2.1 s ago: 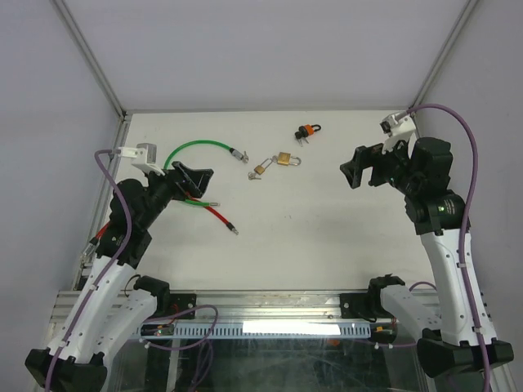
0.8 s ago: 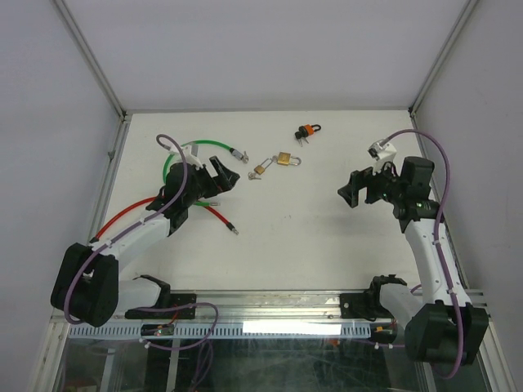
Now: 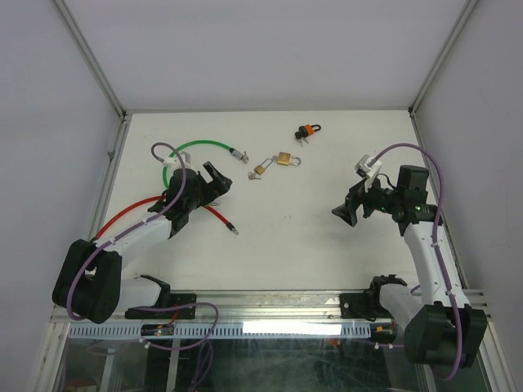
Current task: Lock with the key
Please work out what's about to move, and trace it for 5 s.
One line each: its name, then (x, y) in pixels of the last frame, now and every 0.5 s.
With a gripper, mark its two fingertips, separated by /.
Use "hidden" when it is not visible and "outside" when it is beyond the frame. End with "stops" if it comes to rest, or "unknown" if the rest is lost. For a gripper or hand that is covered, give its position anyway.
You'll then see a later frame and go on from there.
small brass padlock: (263, 167) (263, 167) (263, 167) (263, 167) (263, 167) (263, 167) (263, 168) (267, 176) (277, 193) (289, 209) (300, 219)
small silver keys: (253, 176) (253, 176) (253, 176) (253, 176) (253, 176) (253, 176) (253, 176) (256, 186) (261, 206) (270, 222) (278, 229)
robot's left gripper: (209, 193)/(230, 181) (231, 187)/(248, 179) (244, 160)/(262, 159) (245, 154)/(263, 159) (255, 162)/(267, 169) (255, 167)/(266, 174) (257, 168)/(263, 172) (255, 179)/(261, 183) (268, 195)/(272, 201) (282, 210)/(284, 216) (290, 219)/(292, 226)
robot's right gripper: (333, 210)/(349, 190) (332, 208)/(348, 187) (335, 210)/(352, 189) (336, 209)/(353, 188) (336, 208)/(353, 188) (336, 208)/(353, 188) (336, 208)/(353, 188) (334, 209)/(350, 189) (327, 231)/(334, 204) (317, 231)/(321, 205) (313, 223)/(317, 204)

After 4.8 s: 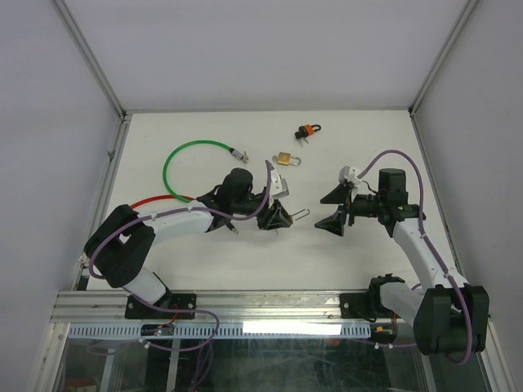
small brass padlock: (298, 216) (302, 223) (303, 226) stops
small silver keys: (278, 229) hidden (284, 237) (283, 237) (283, 237) (283, 237) (283, 236) (285, 232) stops
robot's left gripper: (289, 217)/(290, 224) (292, 222)/(293, 230) (294, 227)/(294, 234) (294, 227)/(294, 234) (295, 228)/(295, 235) (296, 227)/(296, 234) (296, 227)/(296, 234) (290, 213)/(296, 231) (279, 209)/(287, 234) (279, 215)/(284, 241) (292, 217)/(295, 238)
robot's right gripper: (314, 224)/(319, 201) (311, 224)/(315, 208) (310, 223)/(311, 214) (309, 224)/(310, 218) (308, 223)/(308, 223) (309, 223)/(309, 222) (308, 223)/(308, 223) (310, 219)/(310, 219) (313, 220)/(313, 220) stops

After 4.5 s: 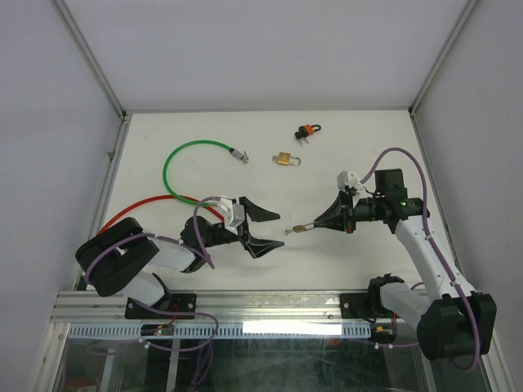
small silver keys: (288, 232) (288, 232) (288, 231) (288, 233) (288, 236) (287, 238) (285, 238) (286, 237) (286, 235) (293, 230) (297, 226)
robot's left gripper: (280, 216)/(284, 241) (293, 218)/(296, 238) (300, 223)/(302, 235) (302, 228)/(303, 233) (303, 232)/(304, 235) (302, 232)/(303, 235) (299, 231)/(299, 233) (300, 232)/(300, 234) (300, 227)/(301, 231) (286, 211)/(291, 235) (269, 200)/(279, 218)

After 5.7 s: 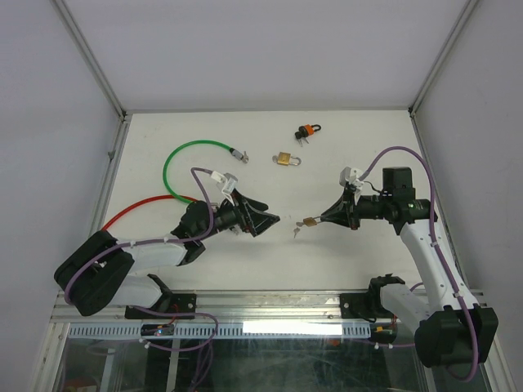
small brass padlock: (314, 220) (314, 220) (314, 220) (314, 220) (314, 220) (313, 222) (314, 222) (315, 218) (319, 210) (332, 172) (333, 164)
small silver keys: (297, 229) (298, 226) (297, 227) (298, 226) (298, 226) (298, 230) (290, 231) (283, 226) (277, 217) (266, 211) (264, 214)
robot's left gripper: (267, 205)/(279, 216) (275, 213)/(285, 221) (286, 218)/(294, 225) (294, 219)/(301, 226) (300, 221)/(304, 226) (304, 227)/(304, 228) (290, 233)/(290, 234) (282, 228)/(282, 229) (277, 215)/(278, 215) (266, 209)/(266, 210) (262, 214)/(263, 214)
robot's right gripper: (321, 216)/(321, 216) (321, 216)/(321, 216) (321, 216)/(321, 216) (321, 216)/(321, 216) (321, 216)/(321, 216) (321, 216)/(321, 216) (320, 218)/(320, 218) (320, 218)/(320, 218) (324, 207)/(324, 207) (338, 170)/(338, 170) (337, 157)/(338, 157)

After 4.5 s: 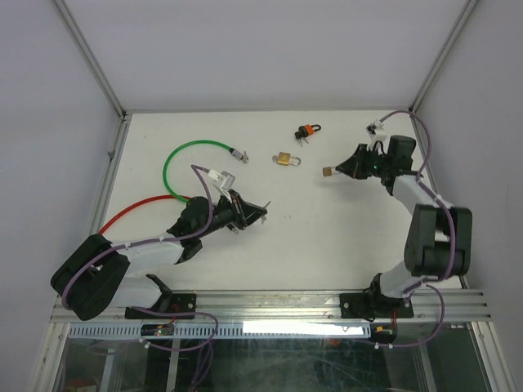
small silver keys: (266, 211) (263, 214) (267, 214) (276, 210) (298, 193) (319, 175) hidden hidden (337, 173) stops
robot's left gripper: (265, 209)/(266, 210) (262, 214)/(262, 214) (264, 215)/(264, 215) (272, 214)/(273, 214) (298, 192)/(299, 192) (321, 171)/(322, 171) (333, 166)/(334, 165) (334, 167)/(342, 164) (315, 150)/(333, 154) (278, 118)/(299, 127) (271, 126)/(291, 130)
robot's right gripper: (337, 167)/(337, 167) (337, 156)/(338, 156) (343, 155)/(348, 157) (364, 142)/(373, 142) (359, 162)/(368, 157) (373, 176)/(386, 170) stops

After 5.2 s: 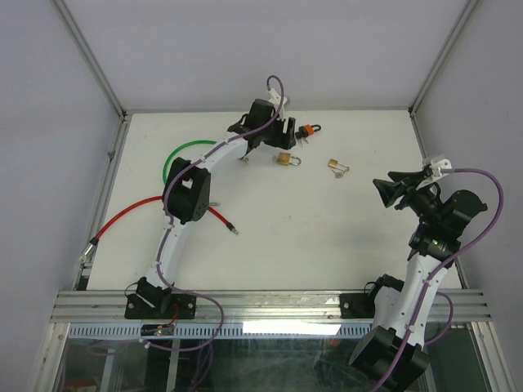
large brass padlock: (288, 159) (288, 159) (288, 159) (288, 159) (288, 159) (288, 159) (286, 164) (285, 174) (291, 190) (294, 202) (296, 206)
robot's left gripper: (277, 138)/(294, 143) (274, 145)/(290, 151) (277, 148)/(293, 154) (277, 150)/(290, 154) (278, 153)/(290, 158) (278, 153)/(290, 157) (280, 154)/(289, 157) (279, 168)/(288, 171) (288, 186)/(296, 187) (293, 198)/(299, 199) (294, 202)/(301, 203)
robot's right gripper: (375, 178)/(388, 172) (375, 179)/(388, 172) (375, 179)/(388, 173) (375, 179)/(388, 173) (375, 179)/(388, 172) (375, 179)/(388, 172) (375, 179)/(388, 172) (369, 181)/(384, 172) (322, 212)/(327, 191) (308, 220)/(306, 201) (304, 217)/(303, 203)

